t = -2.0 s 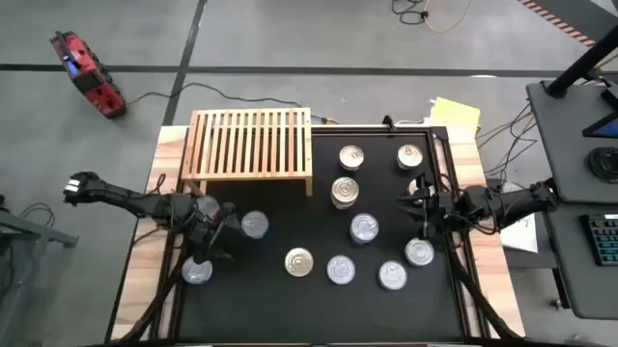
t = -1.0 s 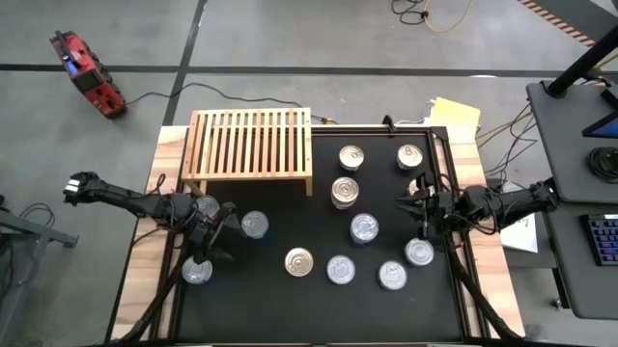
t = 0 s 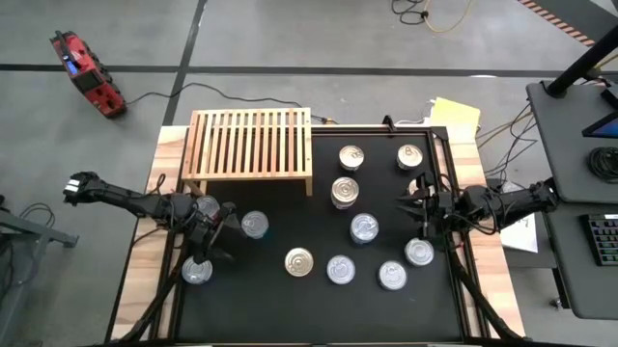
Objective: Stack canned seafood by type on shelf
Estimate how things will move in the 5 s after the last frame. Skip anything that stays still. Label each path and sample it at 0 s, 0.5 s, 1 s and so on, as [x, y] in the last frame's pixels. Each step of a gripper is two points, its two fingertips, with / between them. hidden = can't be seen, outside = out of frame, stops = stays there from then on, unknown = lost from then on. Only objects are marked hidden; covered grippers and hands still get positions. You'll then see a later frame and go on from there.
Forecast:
left gripper: [247, 236]/[235, 259] [247, 236]/[235, 259] [247, 236]/[235, 259] [247, 236]/[235, 259] [244, 235]/[230, 259] [232, 231]/[212, 257] [231, 226]/[214, 254] [233, 223]/[219, 252] [250, 230]/[237, 256] [266, 238]/[256, 260] [279, 243]/[269, 265]
right gripper: [395, 200]/[397, 208] [395, 200]/[397, 208] [395, 200]/[397, 208] [395, 200]/[397, 208] [395, 199]/[397, 208] [396, 197]/[397, 206] [398, 189]/[399, 198] [400, 182]/[400, 191] stops

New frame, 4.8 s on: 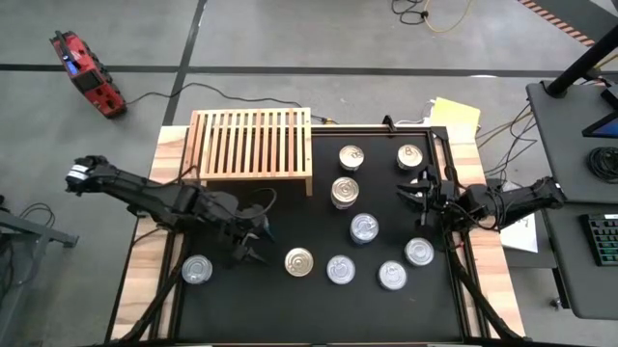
left gripper: [276, 242]/[267, 262] [283, 245]/[273, 269] [291, 248]/[280, 275] [293, 249]/[282, 277] [281, 244]/[270, 273] [261, 237]/[258, 265] [250, 227]/[264, 251] [241, 220]/[269, 239] stops
right gripper: [397, 185]/[397, 193] [397, 185]/[397, 193] [397, 185]/[397, 193] [397, 185]/[397, 193] [396, 187]/[396, 194] [388, 191]/[389, 197] [383, 192]/[384, 197] [379, 194]/[380, 197] stops

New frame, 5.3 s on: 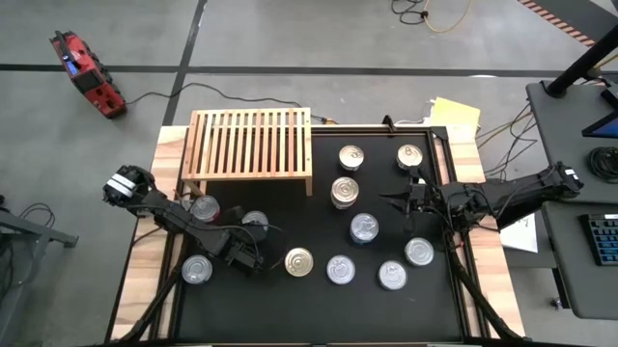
teal-labeled seafood can: [255, 226] [259, 241] [260, 246] [259, 247] [258, 248] [257, 249] [256, 251] [246, 254] [244, 257] [243, 260] hidden
left gripper: [241, 222]/[268, 234] [245, 233]/[271, 250] [246, 236]/[269, 257] [243, 234]/[261, 263] [243, 235]/[260, 264] [241, 238]/[257, 266] [240, 239]/[255, 267] [236, 243]/[252, 269] [232, 246]/[250, 271] [229, 249]/[249, 274] [233, 248]/[241, 276]

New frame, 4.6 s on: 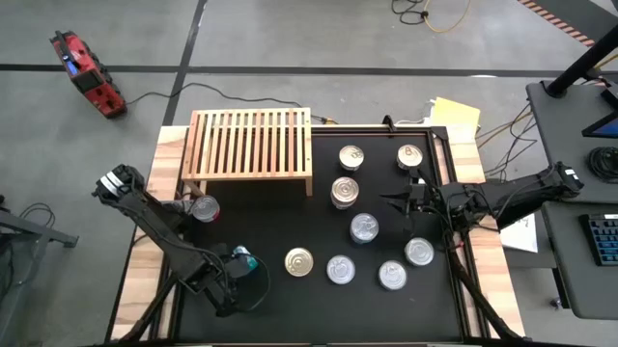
teal-labeled seafood can: [242, 260] hidden hidden hidden hidden hidden hidden hidden [260, 220] [244, 149] [252, 146]
left gripper: [229, 250]/[249, 275] [234, 248]/[239, 277] [239, 247]/[233, 279] [243, 247]/[237, 279] [244, 247]/[237, 279] [244, 248]/[237, 277] [244, 249]/[237, 276] [249, 244]/[242, 271] [262, 206]/[259, 234] [243, 135]/[245, 164] [250, 133]/[252, 161]

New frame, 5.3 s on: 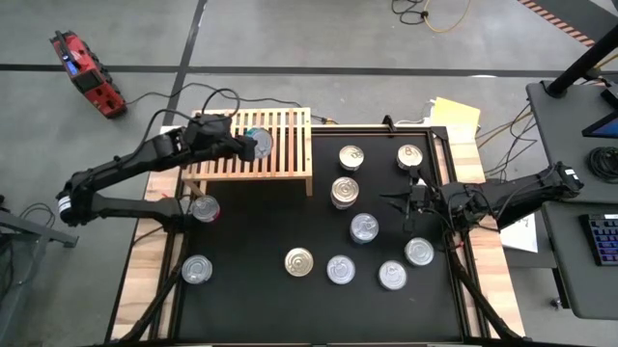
teal-labeled seafood can: [257, 144] [258, 146] [257, 148] [256, 148] [254, 148] [252, 148] [249, 148] stops
left gripper: [254, 132]/[257, 159] [255, 134]/[258, 161] [255, 136]/[258, 163] [254, 136]/[257, 164] [252, 136]/[256, 163] [250, 135]/[254, 163] [246, 135]/[252, 163] [243, 135]/[250, 164] [239, 138]/[251, 166] [236, 144]/[254, 169] [233, 147]/[257, 169]

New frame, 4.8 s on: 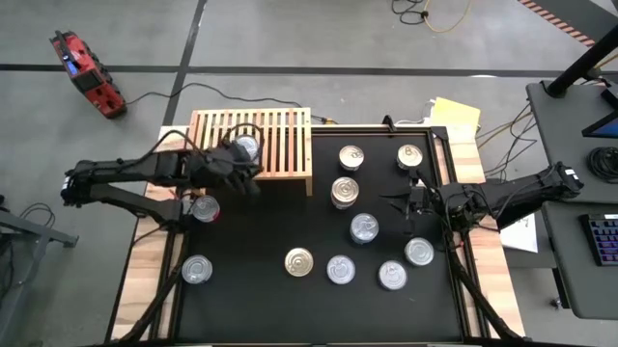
teal-labeled seafood can: [245, 149] [245, 149] [245, 149] [241, 142] [238, 136] [238, 133] [240, 131] [243, 130] stops
left gripper: [234, 147]/[256, 171] [232, 147]/[258, 168] [231, 147]/[258, 164] [228, 139]/[253, 154] [225, 131]/[250, 147] [228, 125]/[248, 145] [232, 120]/[247, 144] [235, 119]/[250, 143] stops

